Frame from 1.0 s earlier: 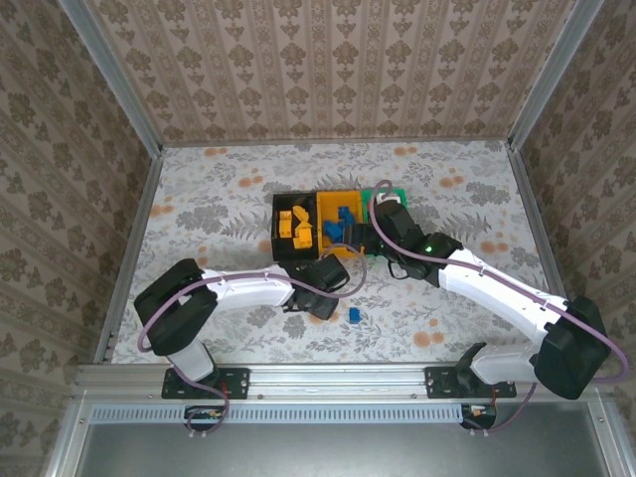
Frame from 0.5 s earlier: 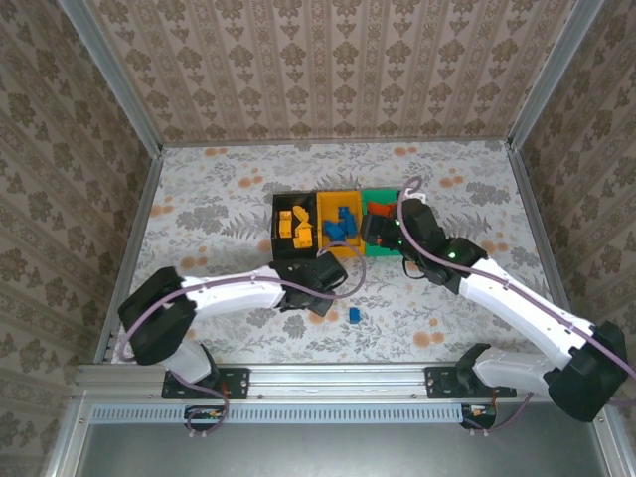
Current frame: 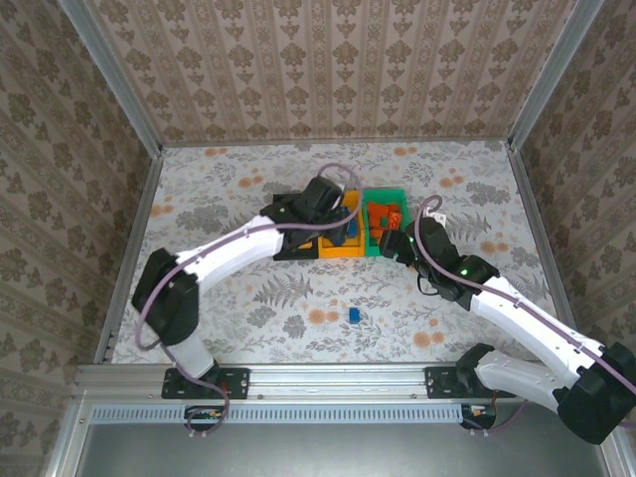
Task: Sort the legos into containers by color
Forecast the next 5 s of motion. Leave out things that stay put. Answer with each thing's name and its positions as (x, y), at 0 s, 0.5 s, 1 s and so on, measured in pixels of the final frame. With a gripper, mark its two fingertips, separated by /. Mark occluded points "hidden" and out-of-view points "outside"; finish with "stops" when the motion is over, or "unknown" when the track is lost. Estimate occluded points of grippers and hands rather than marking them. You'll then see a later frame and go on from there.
small blue lego brick: (354, 315) (354, 315) (354, 315) (354, 315) (329, 230) hidden hidden hidden (333, 213) stops
robot's left gripper: (331, 220)/(342, 223) (340, 203)/(360, 209) (309, 199)/(344, 207) (262, 265)/(296, 268) (254, 272)/(288, 273) (252, 280)/(286, 280) (241, 276)/(276, 273) (220, 240)/(258, 236) (177, 231)/(212, 226) (184, 234)/(219, 231) (184, 231)/(218, 227)
robot's right gripper: (389, 236)/(421, 244) (384, 256)/(416, 262) (355, 290)/(386, 287) (345, 313)/(363, 308) (345, 299)/(353, 297) (329, 213)/(337, 213) (321, 204)/(351, 203) (367, 222)/(404, 225) (395, 222)/(433, 230) (450, 214)/(488, 225) (437, 221)/(472, 227)

